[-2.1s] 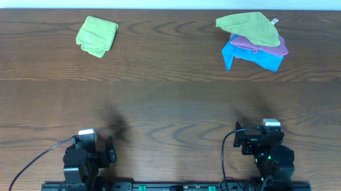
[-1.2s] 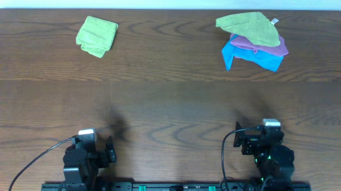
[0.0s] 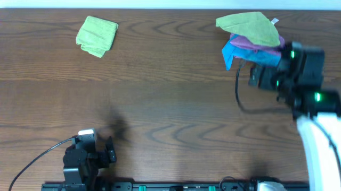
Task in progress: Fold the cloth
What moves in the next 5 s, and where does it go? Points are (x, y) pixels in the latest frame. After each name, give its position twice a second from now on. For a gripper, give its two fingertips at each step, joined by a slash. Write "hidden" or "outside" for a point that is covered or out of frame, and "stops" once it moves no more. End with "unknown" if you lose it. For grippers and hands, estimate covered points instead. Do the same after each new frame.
green cloth: (251, 27) (251, 27) (251, 27) (251, 27) (251, 27) (249, 27) (235, 42) (202, 97) (186, 95) (191, 94) (191, 94)
robot's right gripper: (252, 66)/(281, 72) (254, 29)/(281, 35) (247, 33)/(271, 37) (262, 33)/(285, 39) (261, 37)/(277, 40) (271, 28)/(271, 28) (249, 33)/(249, 33) (196, 77)/(196, 77) (192, 63)/(198, 60) (193, 81)/(210, 73) (168, 109)/(177, 96)

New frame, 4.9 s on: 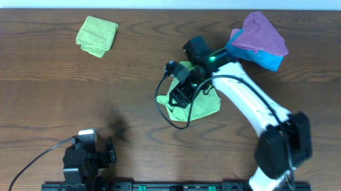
green cloth: (191, 94) (191, 94) (190, 100) (186, 110) (184, 115) stops
robot's left gripper: (84, 140)/(110, 138) (84, 140)/(110, 138) (84, 140)/(110, 138) (83, 139)/(110, 137) (94, 133)/(119, 133) (113, 120)/(135, 117) (132, 132)/(147, 120) (141, 144)/(152, 130) (150, 143)/(163, 129) (159, 141)/(166, 133) (163, 134)/(163, 134)
robot's right gripper: (170, 105)/(181, 92) (162, 116)/(170, 103) (166, 111)/(166, 111) (156, 144)/(158, 140) (141, 111)/(154, 98) (178, 103)/(198, 92) (194, 119)/(216, 113) (193, 117)/(215, 112) (193, 117)/(215, 111) (193, 117)/(216, 112) (197, 130)/(220, 128)

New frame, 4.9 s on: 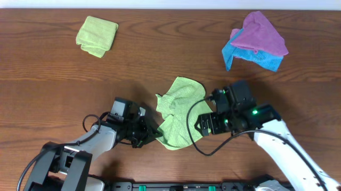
green cloth: (185, 114) (185, 113) (185, 109) (187, 86) (186, 55) (180, 53) (175, 64) (181, 91) (185, 103) stops
robot's left gripper: (162, 135)/(162, 135) (164, 133)/(164, 133) (164, 133)/(164, 133) (161, 80)/(161, 80) (142, 34)/(142, 34) (142, 28)/(142, 27) (135, 76)/(135, 76) (135, 112)/(136, 112) (139, 131)/(142, 130) (150, 133)/(160, 128) (165, 135)/(166, 135)
robot's right gripper: (195, 126)/(218, 123) (200, 130)/(223, 131) (202, 122)/(210, 123) (208, 75)/(208, 75) (215, 34)/(215, 34) (215, 34)/(215, 34) (206, 72)/(206, 72) (210, 107)/(210, 107) (212, 120)/(212, 120) (211, 120)/(211, 120) (210, 118)/(210, 118)

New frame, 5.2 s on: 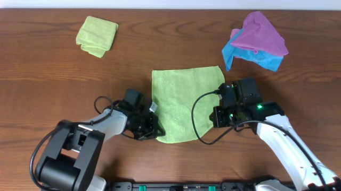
green cloth: (186, 103) (185, 84) (185, 82) (185, 79) (185, 80) (185, 80) (185, 80) (185, 80) (182, 78) (179, 76) (173, 76)
robot's left gripper: (165, 134)/(165, 134) (152, 90)/(153, 90) (152, 75)/(152, 75) (155, 64)/(155, 64) (150, 66)/(153, 64) (149, 56)/(150, 56) (161, 75)/(161, 75) (157, 78)/(157, 78) (156, 80)/(157, 79) (157, 77)/(157, 77) (157, 77)/(158, 77)
robot's right gripper: (210, 118)/(210, 118) (214, 92)/(214, 92) (212, 79)/(212, 79) (217, 74)/(217, 74) (207, 76)/(228, 75) (215, 78)/(237, 83) (214, 80)/(230, 91) (210, 79)/(225, 91) (210, 75)/(211, 76) (206, 66)/(206, 66) (185, 72)/(185, 72)

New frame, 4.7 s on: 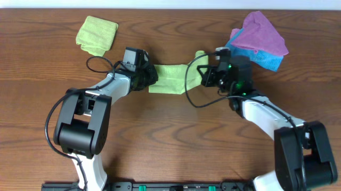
green cloth: (178, 76) (170, 77) (167, 78) (164, 79) (163, 80) (163, 80) (163, 80) (163, 80) (168, 78) (176, 73) (169, 55)
robot's left gripper: (157, 77)/(158, 77) (157, 77)/(158, 77) (152, 76)/(152, 76) (136, 59)/(136, 59) (131, 66)/(138, 63) (124, 82)/(142, 72) (136, 91)/(152, 80) (144, 91)/(159, 78) (154, 89)/(164, 79) (170, 83)/(170, 83) (169, 60)/(169, 60)
robot's right gripper: (198, 67)/(198, 67) (178, 68)/(178, 68) (165, 73)/(165, 73) (152, 79)/(160, 78) (142, 73)/(158, 69) (189, 76)/(210, 69) (224, 111)/(247, 106) (224, 120)/(247, 117) stops

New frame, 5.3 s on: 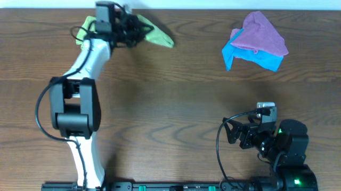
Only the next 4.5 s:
green cloth: (152, 33) (114, 15) (100, 10) (97, 23) (97, 29) (97, 31) stops
robot's left gripper: (152, 28)/(153, 27) (112, 10)/(112, 10) (96, 5)/(96, 5) (98, 13)/(98, 12) (101, 32)/(102, 32) (93, 49)/(104, 40) (75, 40)/(97, 28) (75, 57)/(99, 45) (83, 89)/(106, 80) (78, 122)/(103, 113)

